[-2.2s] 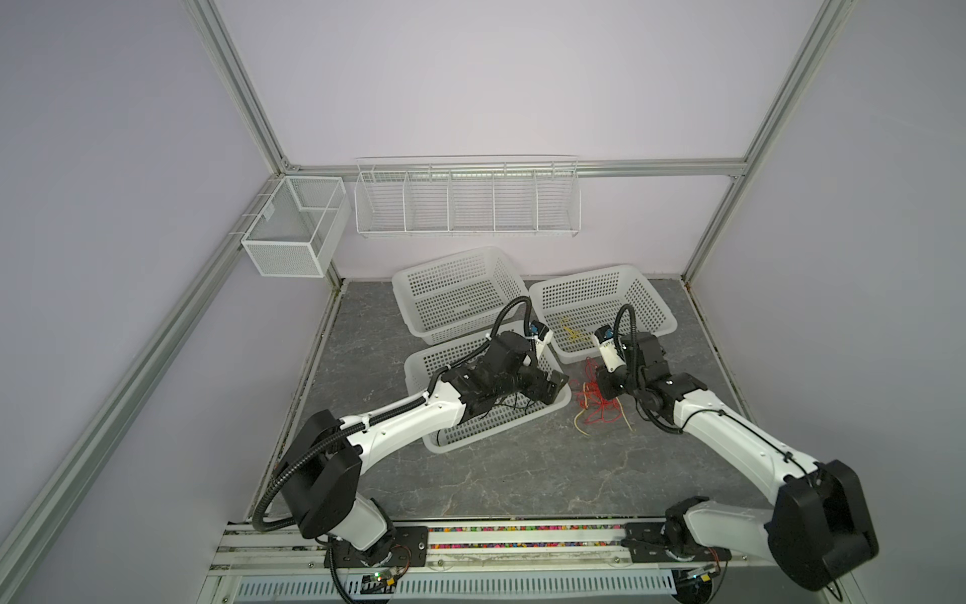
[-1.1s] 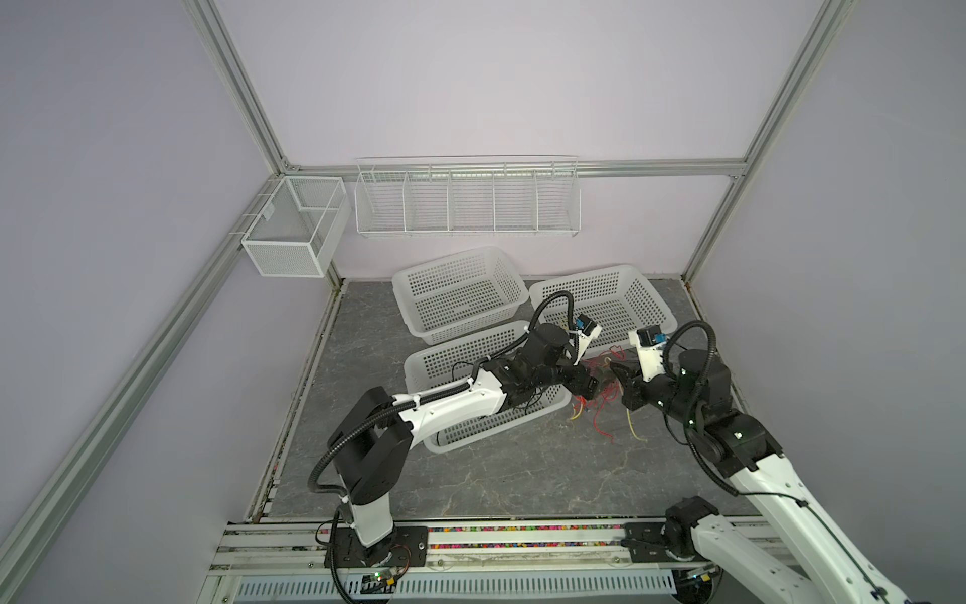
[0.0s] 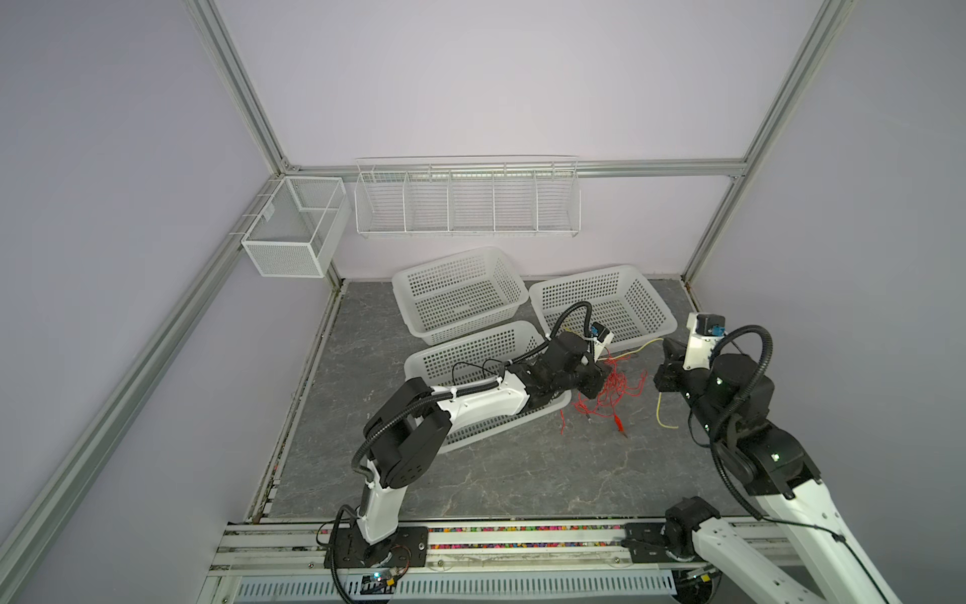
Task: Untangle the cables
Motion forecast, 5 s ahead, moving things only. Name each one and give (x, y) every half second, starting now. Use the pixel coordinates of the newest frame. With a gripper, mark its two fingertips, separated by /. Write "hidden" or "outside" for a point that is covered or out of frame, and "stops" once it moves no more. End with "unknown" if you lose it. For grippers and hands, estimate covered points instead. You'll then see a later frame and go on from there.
yellow cable: (643, 371) (646, 375) (651, 388) (639, 384) (654, 380) (674, 391) (667, 391) (643, 385) (628, 393) (624, 389) (617, 384)
long red cable with clip: (608, 394) (624, 388) (640, 397) (627, 395) (625, 388) (643, 390) (632, 391) (613, 392) (607, 403) (596, 405) (596, 403)
short red cable: (610, 390) (624, 385) (638, 394) (626, 392) (625, 389) (645, 393) (635, 392) (613, 392) (607, 403) (595, 403) (593, 402)
right gripper: (664, 340)/(667, 343) (665, 336)/(668, 339) (661, 339)/(664, 342) (656, 341)/(659, 344) (684, 342)/(687, 345) (705, 360)/(706, 364) (691, 360)/(693, 365) (661, 355)/(663, 359) (633, 347)/(635, 351) (624, 346)/(624, 350) (632, 348)/(647, 350)

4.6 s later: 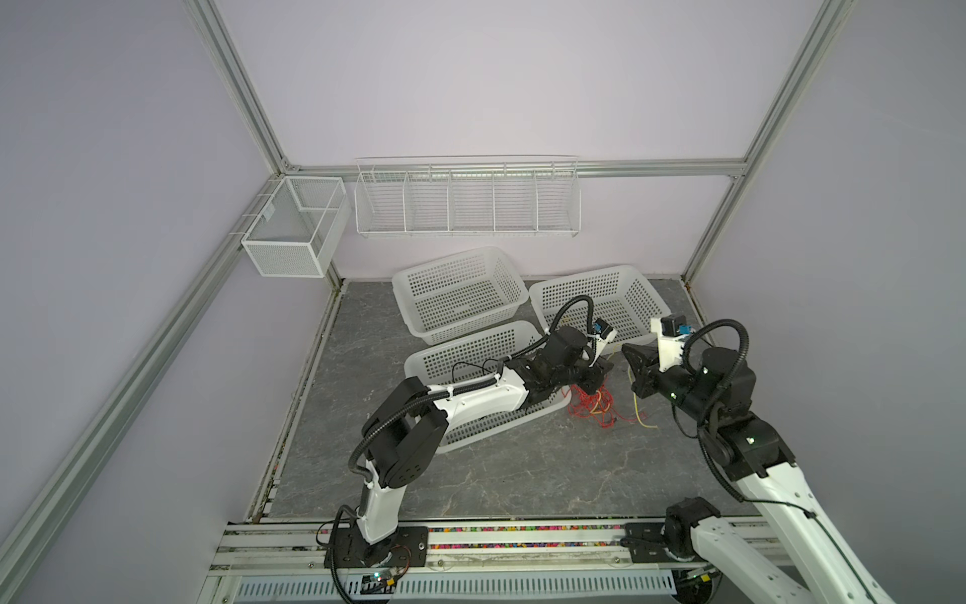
left gripper: (611, 365)/(604, 377) (613, 361)/(608, 367) (612, 362)/(607, 368) (613, 369)/(609, 374) (613, 375)/(610, 380) (615, 371)/(612, 376) (617, 369)/(614, 373) (622, 354)/(620, 359) stops
right gripper: (623, 346)/(623, 350) (634, 349)/(651, 350) (652, 359)/(654, 387) (637, 363)/(635, 387) (623, 371)/(622, 385) (616, 369)/(615, 385) (617, 371)/(616, 387) (613, 379)/(617, 397) (616, 372)/(616, 390) stops

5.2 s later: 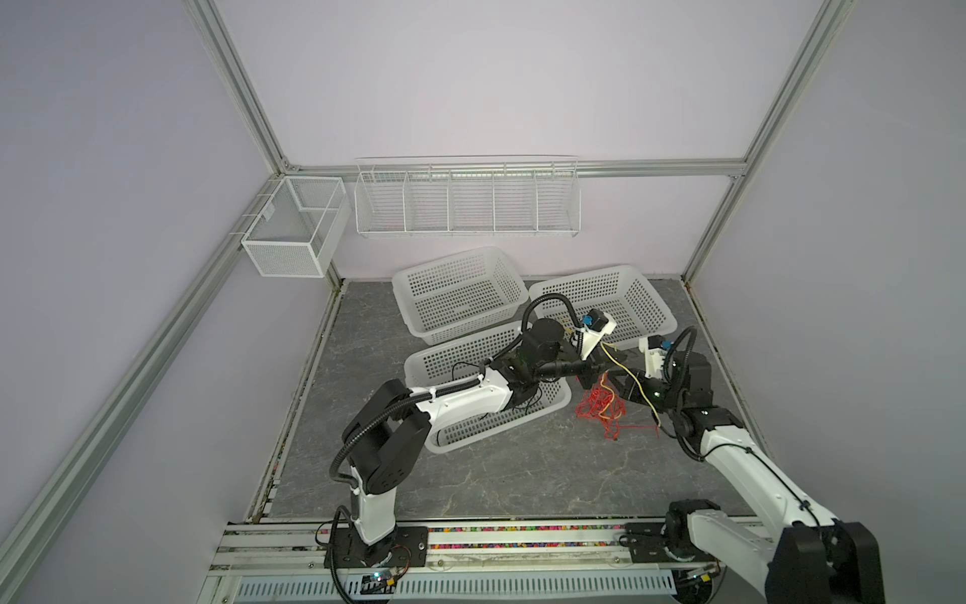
yellow cable: (623, 385) (618, 366) (611, 356) (615, 367) (622, 371) (625, 371) (629, 370) (628, 364) (618, 345) (612, 347) (618, 360)
long red cable with clip: (604, 409) (609, 392) (604, 382) (599, 387) (595, 389) (592, 389) (599, 388) (610, 380) (607, 372) (594, 374) (592, 385)
short red cable: (602, 406) (606, 385) (599, 372) (592, 381) (592, 387) (592, 389) (599, 388) (609, 379) (604, 369) (588, 371) (587, 382)
left gripper: (623, 353)/(622, 358) (605, 339)/(602, 344) (595, 332)/(592, 336) (603, 345)/(600, 350) (610, 353)/(607, 358) (613, 353)/(610, 358) (617, 351)/(614, 356) (614, 346)/(611, 350) (594, 337)/(591, 341) (590, 333)/(587, 337) (600, 342)/(597, 347)
right gripper: (611, 374)/(613, 387) (628, 386)/(630, 393) (636, 395)/(639, 400) (633, 386)/(638, 401) (621, 382)/(629, 404) (609, 386)/(618, 405) (613, 382)/(616, 400) (624, 384)/(625, 400) (631, 406)/(634, 412) (637, 400)/(637, 415) (628, 387)/(633, 411)

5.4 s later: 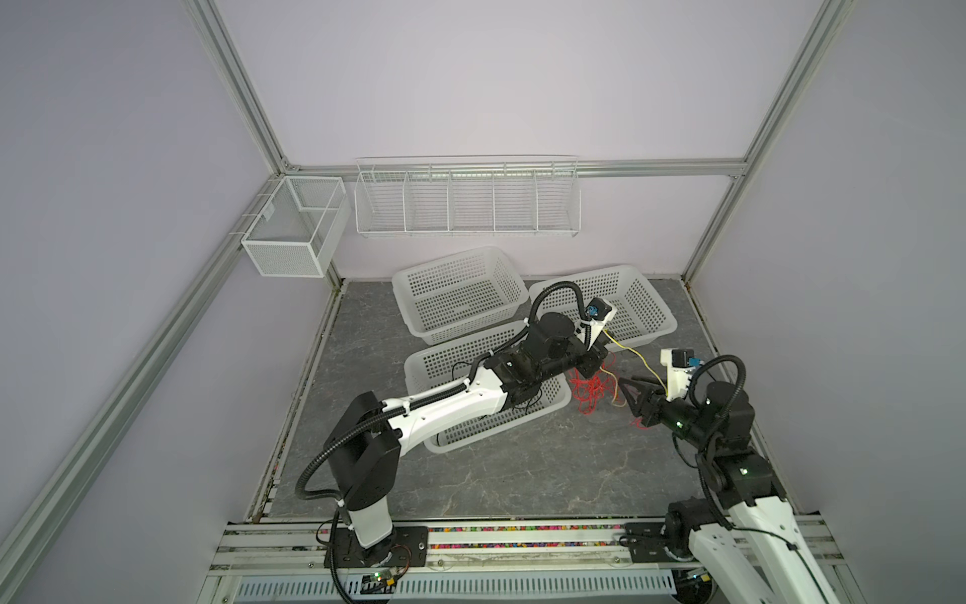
yellow cable: (623, 367) (628, 374) (627, 374) (626, 376) (625, 380) (624, 375) (625, 373) (612, 336) (597, 300) (599, 297) (586, 317)
long red cable with clip: (593, 393) (603, 401) (604, 402) (601, 401) (599, 398) (600, 395) (598, 394) (615, 403) (627, 399) stops
short red cable: (589, 390) (599, 397) (600, 399) (598, 398) (596, 395) (596, 392) (596, 391) (615, 404) (629, 403) stops
left gripper: (608, 349)/(605, 353) (615, 353)/(611, 358) (617, 355)/(614, 359) (617, 354)/(614, 359) (616, 353)/(613, 357) (615, 350)/(612, 355) (611, 345)/(608, 350) (597, 317)/(594, 322) (589, 283)/(586, 288) (600, 275)/(597, 280) (582, 293)/(575, 302)
right gripper: (619, 379)/(629, 408) (615, 372)/(624, 393) (612, 369)/(619, 383) (610, 369)/(617, 381) (608, 370)/(614, 382) (609, 369)/(615, 379) (615, 374)/(621, 386) (633, 401)/(636, 419) (642, 423)/(644, 430) (640, 409)/(639, 428) (637, 405)/(636, 427)

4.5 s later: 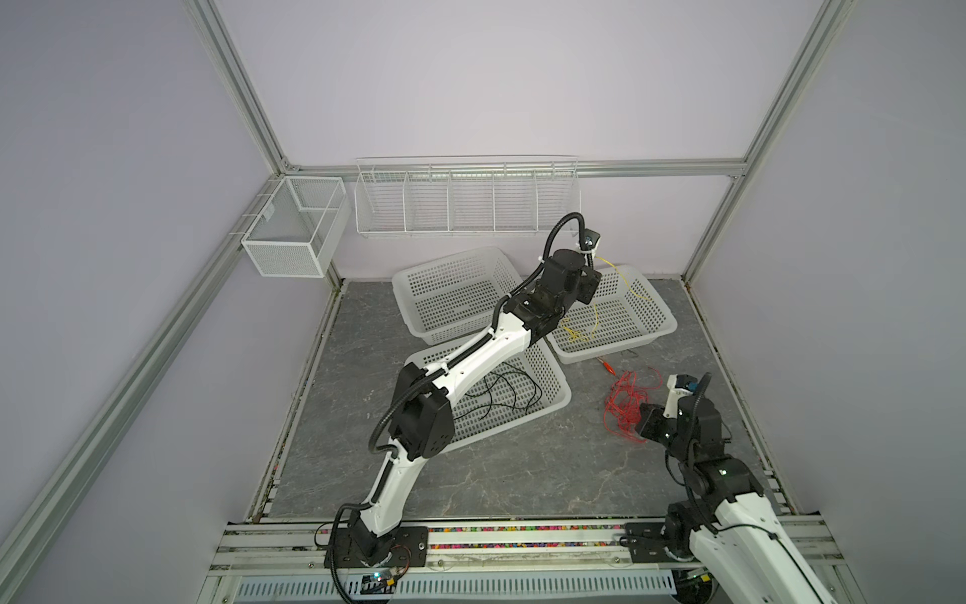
yellow cable: (599, 297) (586, 319) (595, 322) stops
long red cable with clip: (625, 399) (622, 399) (623, 397) (628, 396) (640, 393) (648, 391) (654, 390) (656, 389) (655, 388) (658, 387) (658, 394)
short red cable: (626, 403) (623, 403) (625, 402) (629, 400) (645, 397) (651, 395) (657, 394) stops
left gripper: (601, 275)/(598, 279) (581, 294)/(574, 304) (589, 310)/(581, 328) (593, 313)/(583, 328) (604, 343)/(593, 353) (611, 372)/(600, 381) (618, 399)/(607, 406) (624, 414)/(615, 420) (634, 422)/(626, 427) (638, 420)/(632, 425) (638, 411)/(633, 416)
right gripper: (640, 408)/(638, 427) (637, 405)/(635, 427) (637, 400)/(637, 423) (642, 391)/(643, 411) (658, 374)/(660, 381) (669, 369)/(670, 375) (677, 364)/(677, 370) (676, 362)/(676, 368) (673, 361)/(673, 367) (674, 361)/(674, 367) (672, 367)/(669, 378)

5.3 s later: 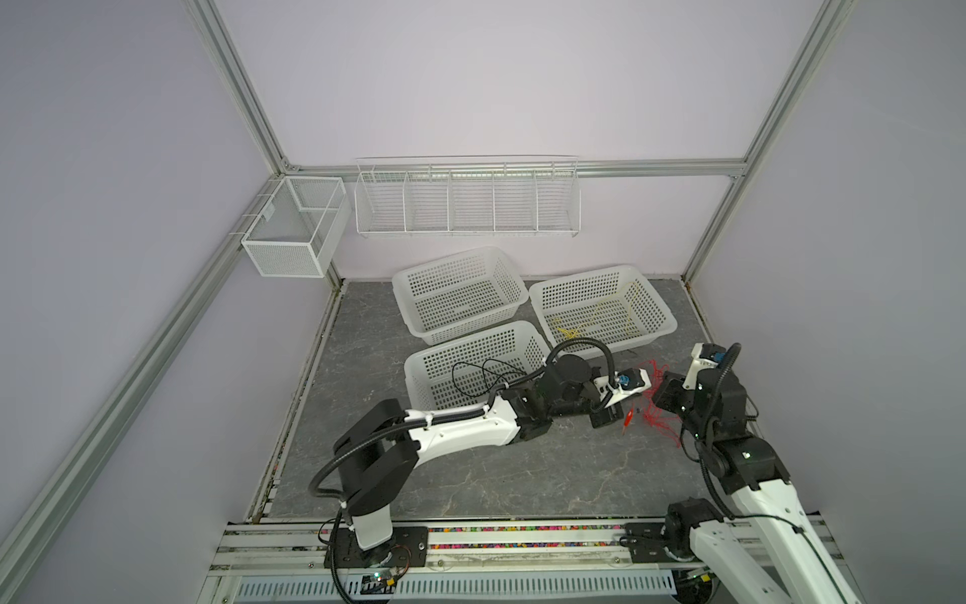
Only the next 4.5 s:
long red cable with clip: (657, 406) (606, 407) (556, 407) (533, 409) (556, 406) (568, 403) (570, 402) (577, 393) (586, 384) (583, 373)
short red cable: (658, 408) (601, 430) (544, 453) (509, 470) stops
left gripper: (638, 406)/(634, 411) (601, 361)/(598, 366) (563, 317)/(563, 321) (543, 291)/(545, 296) (556, 292)/(558, 297) (568, 288)/(570, 292) (573, 283)/(575, 288) (569, 285)/(571, 289) (517, 271)/(520, 274) (478, 266)/(484, 269)
right gripper: (666, 373)/(658, 393) (661, 380)/(654, 398) (656, 387)/(650, 403) (647, 389)/(644, 407) (616, 387)/(626, 414) (587, 400)/(607, 432) (568, 413)/(588, 440) (578, 408)/(588, 424) (598, 407)/(601, 417) (604, 403)/(605, 412)

